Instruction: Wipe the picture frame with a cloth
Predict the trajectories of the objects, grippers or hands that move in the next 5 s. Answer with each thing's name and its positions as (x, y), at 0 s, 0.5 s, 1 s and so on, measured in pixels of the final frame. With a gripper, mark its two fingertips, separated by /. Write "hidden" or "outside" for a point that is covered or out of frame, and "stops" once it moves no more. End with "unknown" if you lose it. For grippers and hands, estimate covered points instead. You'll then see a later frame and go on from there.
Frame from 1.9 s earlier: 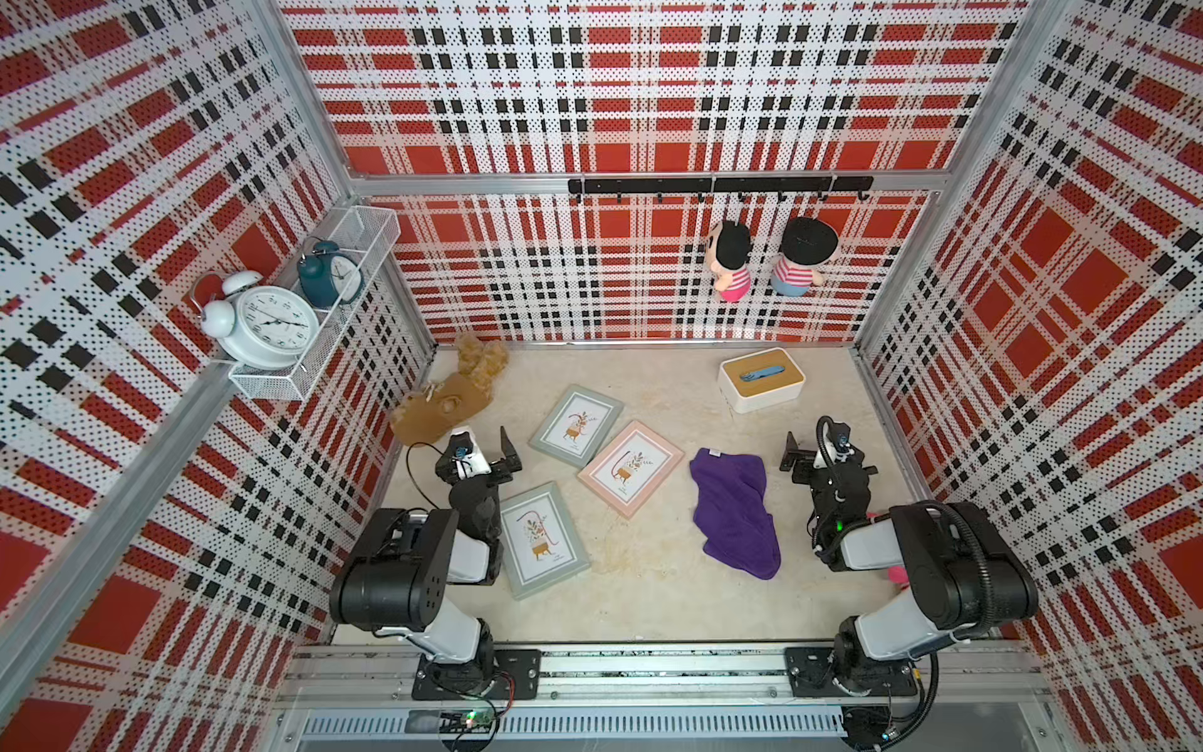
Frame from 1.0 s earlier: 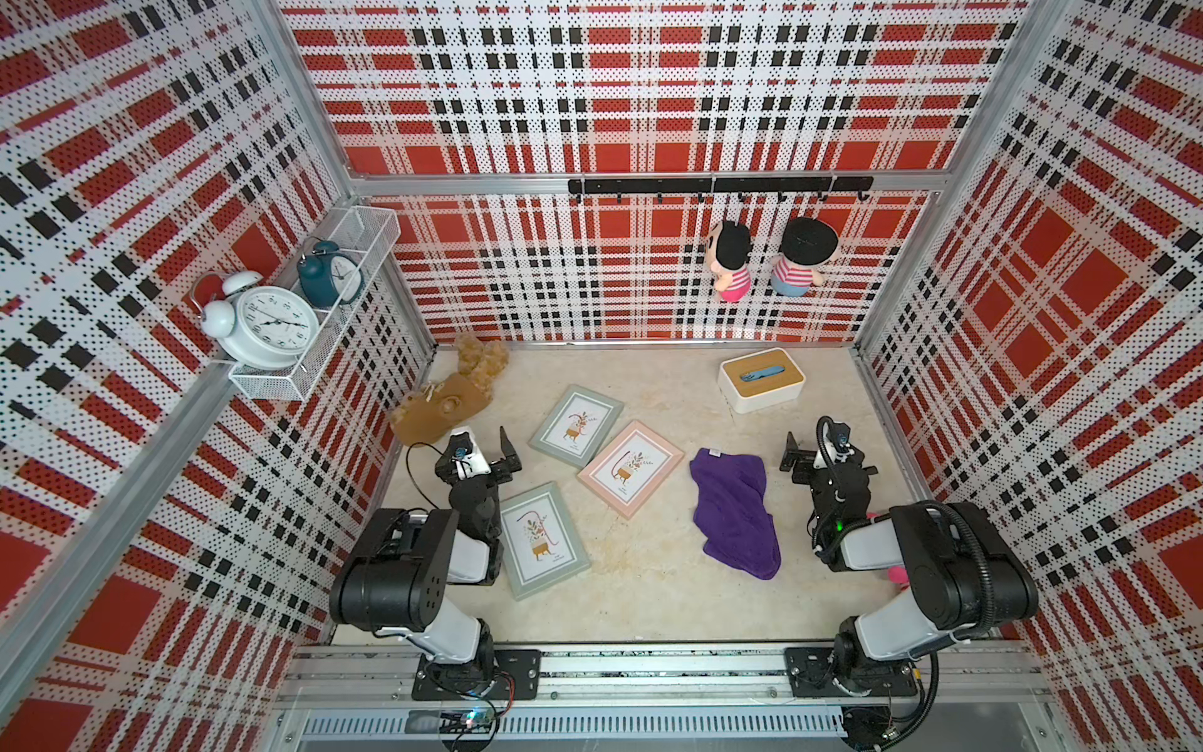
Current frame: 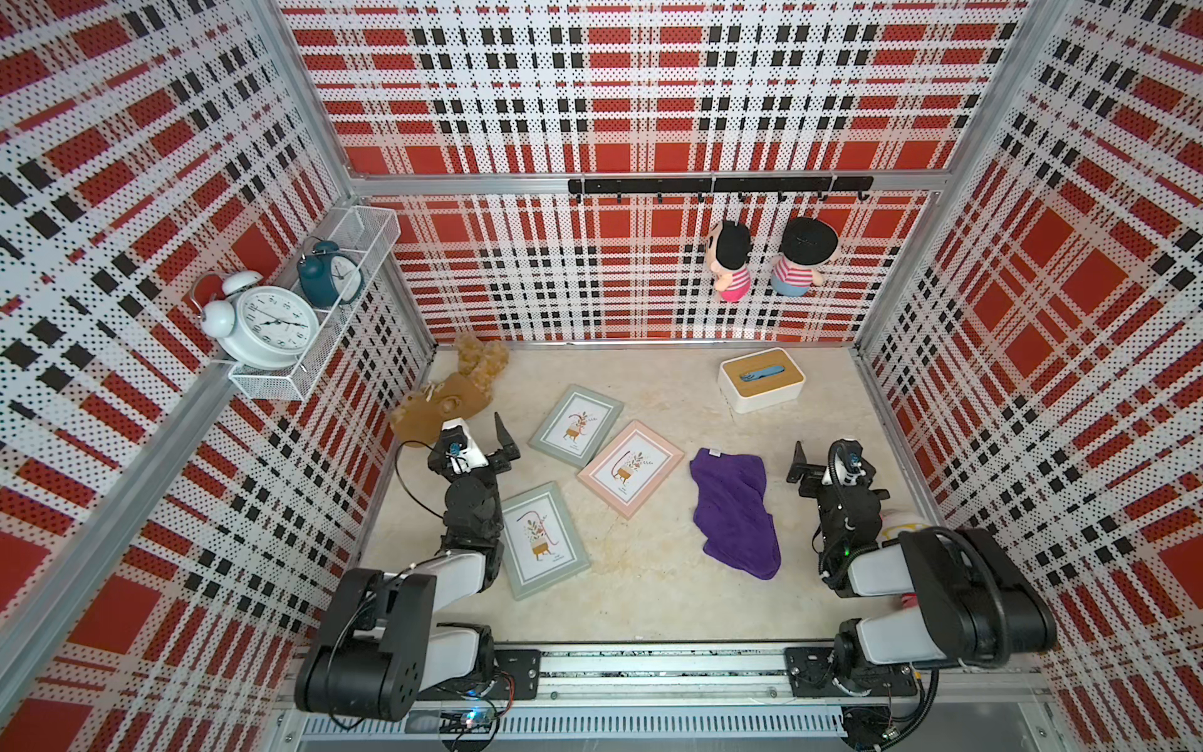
pink picture frame: (630, 468) (630, 468) (630, 468) (630, 468) (643, 480) (659, 496) stops
purple cloth: (735, 511) (735, 511) (735, 511) (735, 511) (736, 511) (736, 511) (744, 496) (757, 471) (765, 455) (757, 471) (754, 469)
robot's left gripper: (447, 428)/(498, 414) (503, 364)/(548, 349) (600, 400)/(638, 394) (612, 428)/(643, 422) (615, 443)/(649, 441) (633, 486)/(669, 487) (605, 463)/(644, 453) (604, 462)/(641, 451) (623, 475)/(654, 464) (620, 472)/(652, 459) (614, 468)/(646, 456)
robot's right gripper: (800, 442)/(850, 447) (804, 373)/(851, 388) (744, 408)/(780, 421) (737, 410)/(770, 427) (737, 412)/(770, 429) (743, 423)/(780, 441) (722, 491)/(764, 502) (748, 478)/(750, 479) (763, 436)/(767, 437) (737, 438)/(783, 438) (728, 457)/(763, 437)

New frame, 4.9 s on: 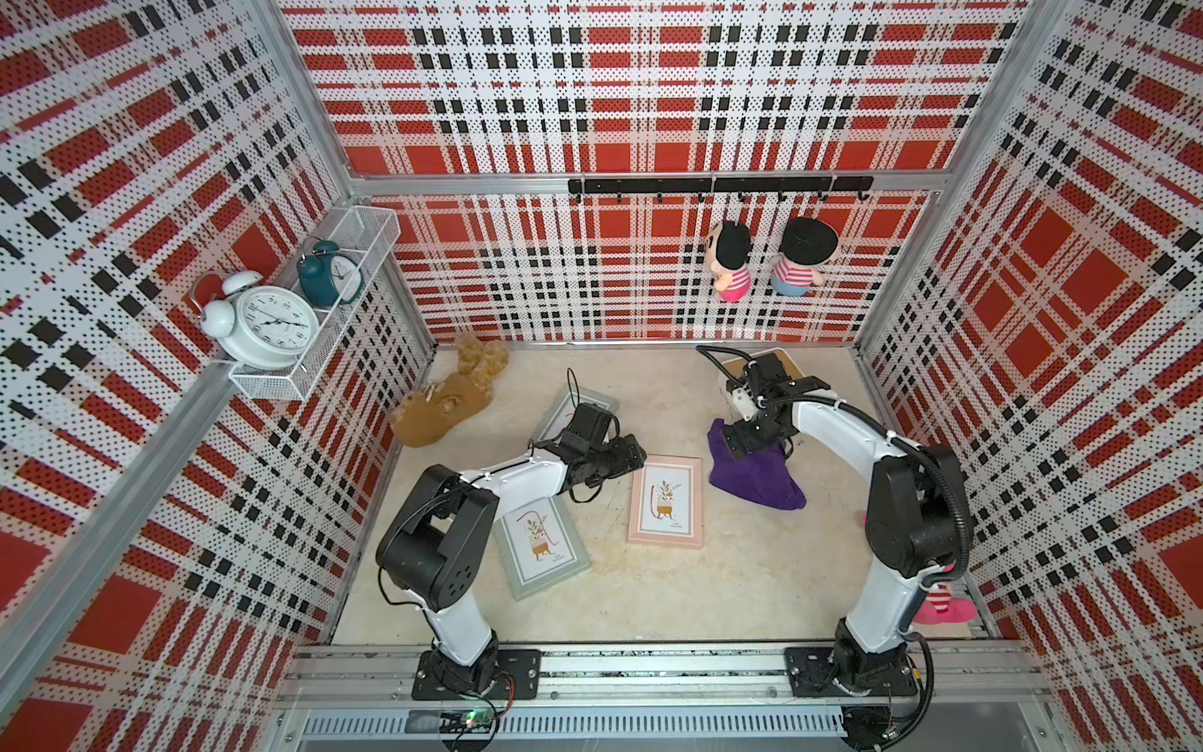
purple cloth: (754, 468) (757, 474) (761, 480) (759, 484) (738, 476) (717, 469) (703, 476) (690, 462) (694, 475) (686, 444) (705, 493)
robot's left gripper: (614, 468)/(646, 456) (613, 470)/(645, 458) (612, 464)/(646, 453) (621, 481)/(648, 472) (632, 491)/(647, 486) (633, 490)/(647, 485) (611, 490)/(625, 483) (616, 488)/(624, 485) (616, 486)/(623, 483) stops
robot's right gripper: (729, 452)/(767, 433) (729, 494)/(762, 474) (740, 500)/(761, 489) (753, 470)/(757, 470) (710, 490)/(715, 491) (692, 455)/(697, 455) (691, 473)/(696, 474) (677, 462)/(681, 462) (679, 469)/(684, 469) (671, 437)/(675, 436) (689, 494)/(693, 492)

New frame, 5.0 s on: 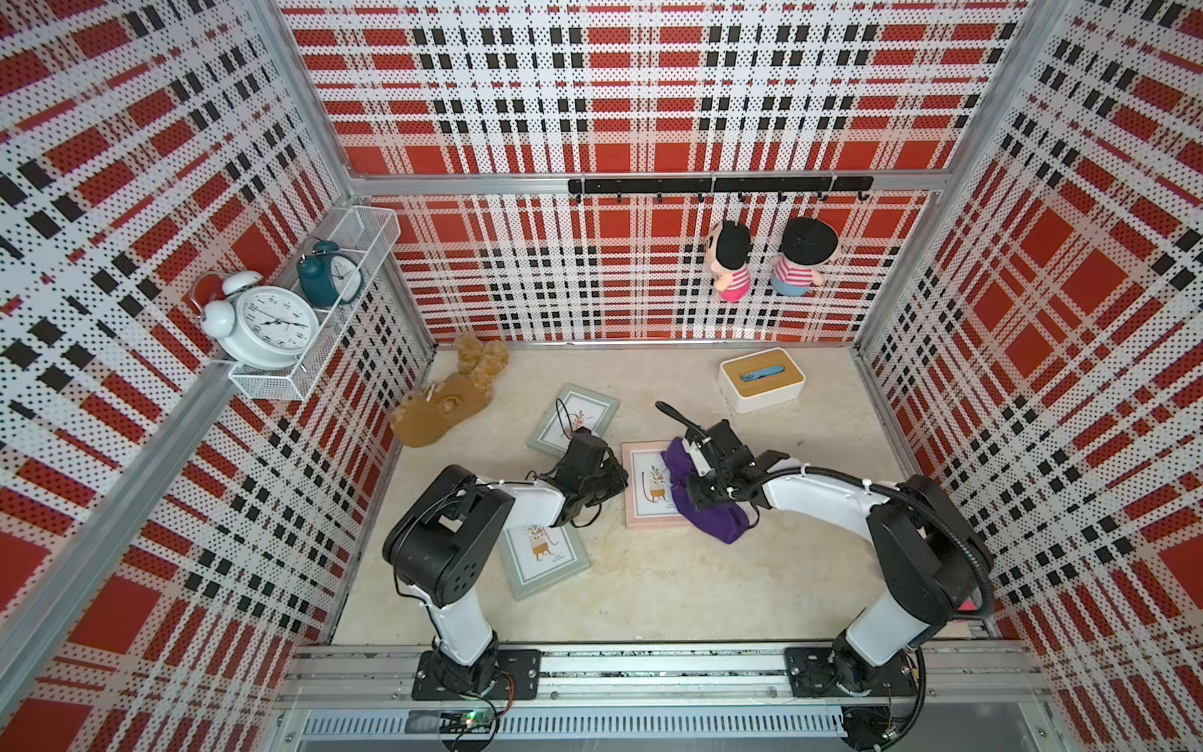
purple cloth: (705, 493) (695, 446) (696, 464) (697, 482) (697, 500) (675, 466) (662, 438) (664, 440) (680, 440) (684, 440) (709, 450)
robot's right gripper: (689, 494)/(693, 492) (680, 441)/(684, 441) (690, 510)/(694, 509) (679, 449)/(684, 448) (685, 494)/(689, 493) (670, 414)/(675, 413) (648, 435)/(652, 434) (645, 436)/(649, 435) (664, 434)/(668, 433) (672, 433)/(676, 432) (683, 435)/(687, 434)

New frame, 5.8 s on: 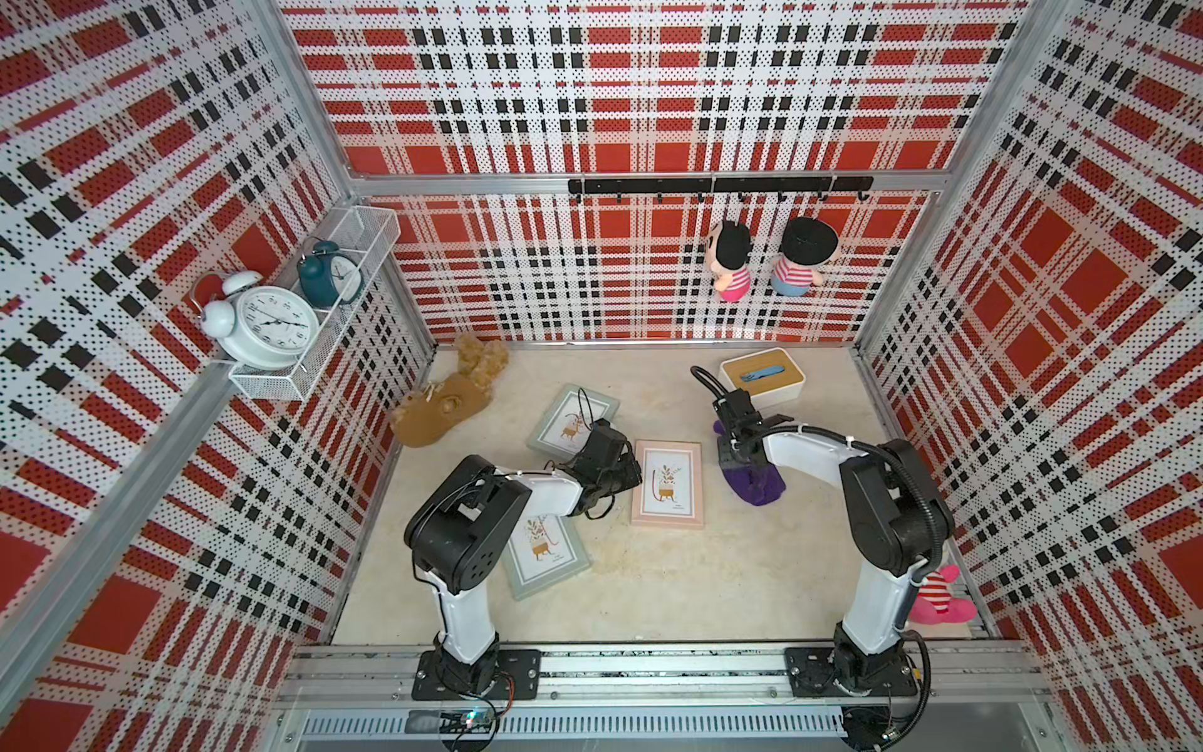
purple cloth: (748, 466) (723, 446) (702, 450) (685, 488) (679, 504) (680, 504) (690, 503) (686, 502) (703, 498) (714, 497) (702, 499)
robot's right gripper: (736, 455)/(741, 455) (710, 459)/(714, 459) (700, 435)/(704, 435) (685, 483)/(689, 482) (676, 496)/(680, 495) (664, 499)/(669, 498) (686, 495)/(691, 495) (704, 491)/(708, 491) (696, 494)/(701, 494) (674, 499)/(679, 499) (667, 500)/(672, 499)

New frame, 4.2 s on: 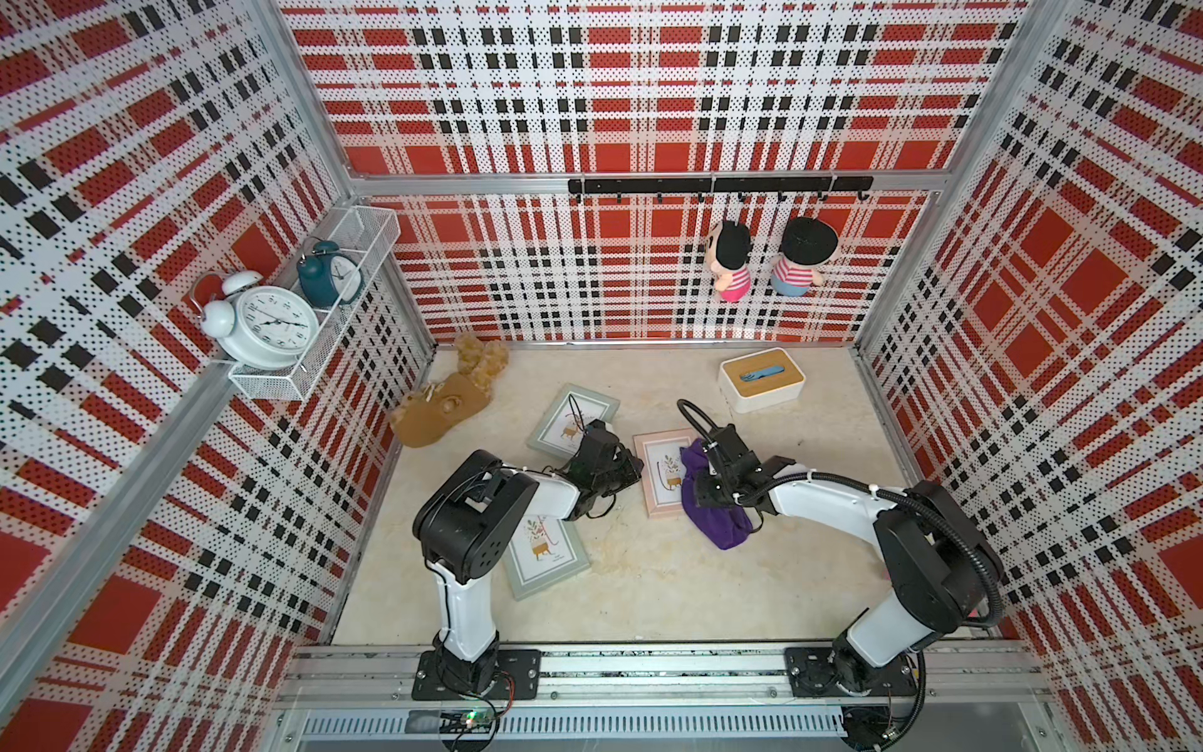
purple cloth: (712, 496) (714, 498) (694, 500) (696, 465) (687, 437) (650, 443) (635, 439) (622, 447) (622, 474) (632, 461) (640, 448)
robot's left gripper: (637, 470)/(642, 468) (639, 470)/(643, 468) (640, 469)/(644, 467) (644, 464)/(661, 457) (608, 429)/(635, 406) (632, 429)/(652, 403) (643, 425)/(650, 418) (591, 418)/(595, 416) (639, 452)/(643, 452) (652, 440)/(656, 440) (659, 428)/(663, 428)
robot's right gripper: (697, 493)/(701, 493) (704, 492)/(709, 492) (689, 495)/(693, 495) (744, 461)/(748, 462) (678, 425)/(680, 427) (636, 432)/(639, 433) (636, 437)/(643, 435) (686, 413)/(719, 412) (709, 453)/(720, 456) stops

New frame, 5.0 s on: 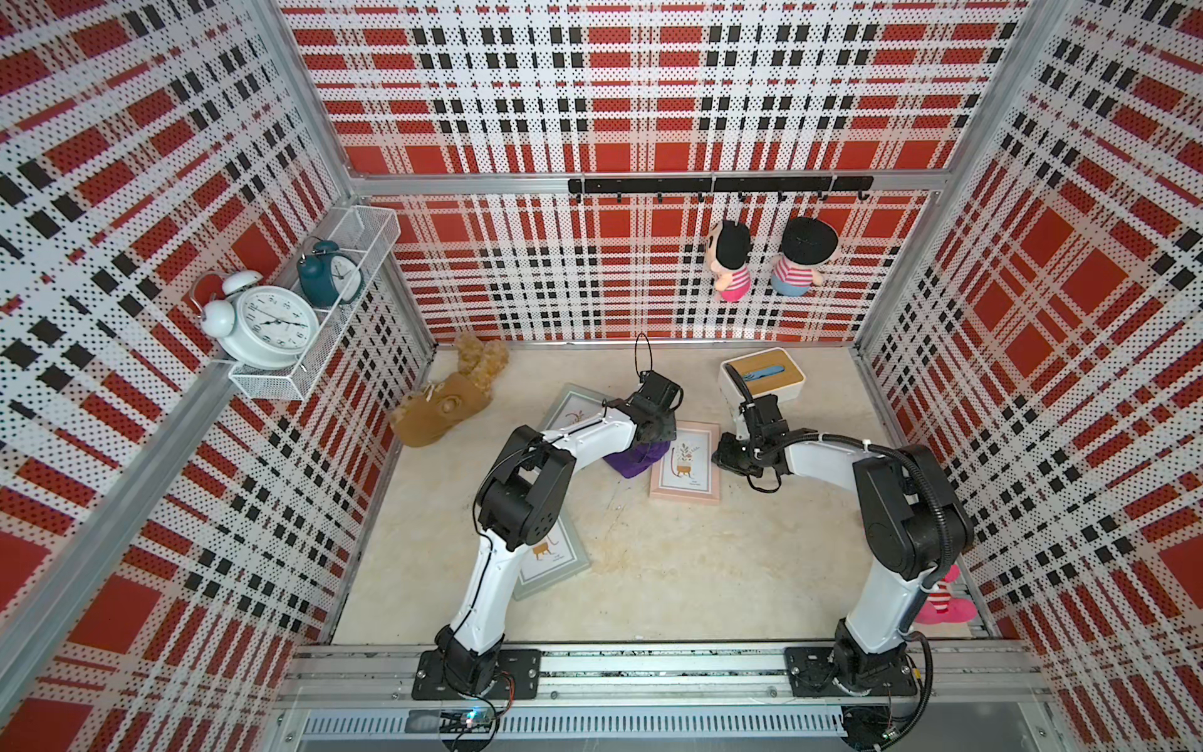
purple cloth: (641, 447) (633, 484) (631, 488) (628, 492) (637, 471) (642, 469) (644, 450) (638, 485) (629, 469) (659, 425) (683, 406)
robot's left gripper: (659, 430)/(663, 429) (653, 461)/(658, 462) (652, 421)/(656, 421) (643, 472)/(647, 472) (659, 410)/(663, 410) (651, 456)/(656, 456) (653, 437)/(657, 437) (652, 459)/(657, 459) (636, 455)/(641, 455) (655, 405)/(660, 405) (693, 388)/(696, 388)
robot's right gripper: (713, 458)/(720, 461) (714, 458)/(720, 461) (714, 456)/(720, 459) (714, 454)/(720, 457) (714, 454)/(720, 456) (713, 453)/(720, 456) (713, 453)/(719, 455) (712, 452)/(718, 454) (705, 444)/(727, 453) (696, 389)/(716, 403) (695, 366)/(695, 389)

